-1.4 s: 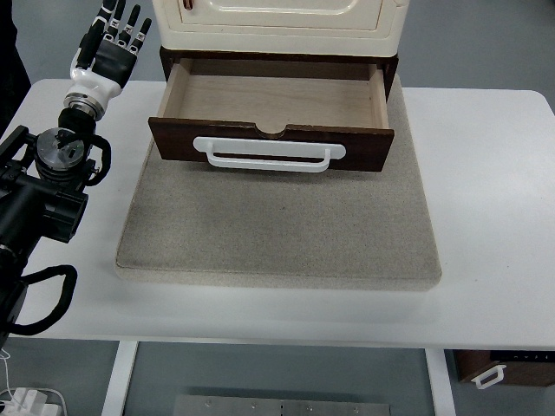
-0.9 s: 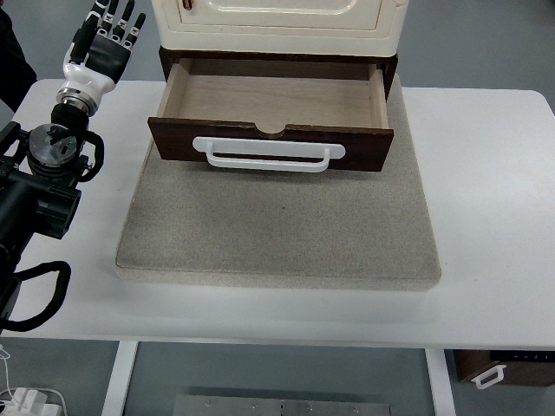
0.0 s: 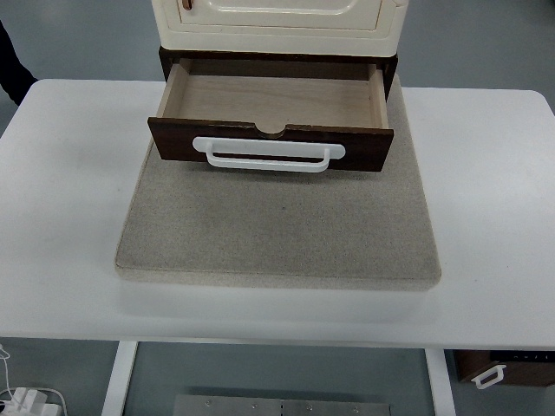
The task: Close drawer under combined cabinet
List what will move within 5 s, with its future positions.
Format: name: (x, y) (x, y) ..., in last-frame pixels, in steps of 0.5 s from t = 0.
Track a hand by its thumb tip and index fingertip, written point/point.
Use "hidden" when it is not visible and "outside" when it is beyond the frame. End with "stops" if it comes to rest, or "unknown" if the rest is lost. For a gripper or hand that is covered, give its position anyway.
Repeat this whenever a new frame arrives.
dark wooden drawer with white handle: (271, 117) (271, 117) (271, 117) (271, 117) (271, 117) (272, 115) (273, 110) (275, 100) (277, 89) (275, 82) (274, 81)
black and white robot hand: outside outside outside (303, 250)/(388, 177) (273, 267)/(347, 209) (253, 270)/(314, 223) (256, 244)/(309, 199) (258, 214)/(302, 169) (261, 182)/(292, 135) (258, 162)/(282, 127) (284, 178)/(322, 129)

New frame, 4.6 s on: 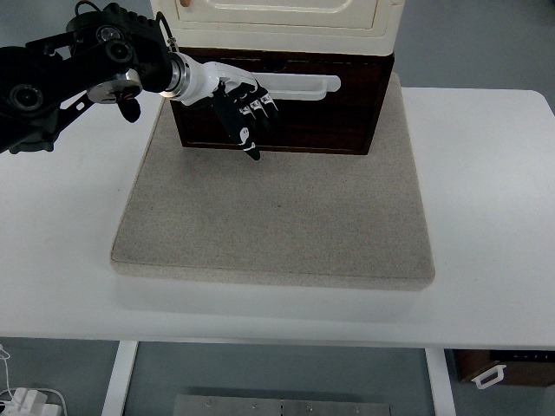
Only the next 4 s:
black and white robot hand: (258, 159)/(280, 127) (290, 181)/(330, 130) (361, 16)/(407, 1) outside outside outside (73, 5)/(83, 0) (93, 7)/(102, 0) (104, 8)/(113, 0)

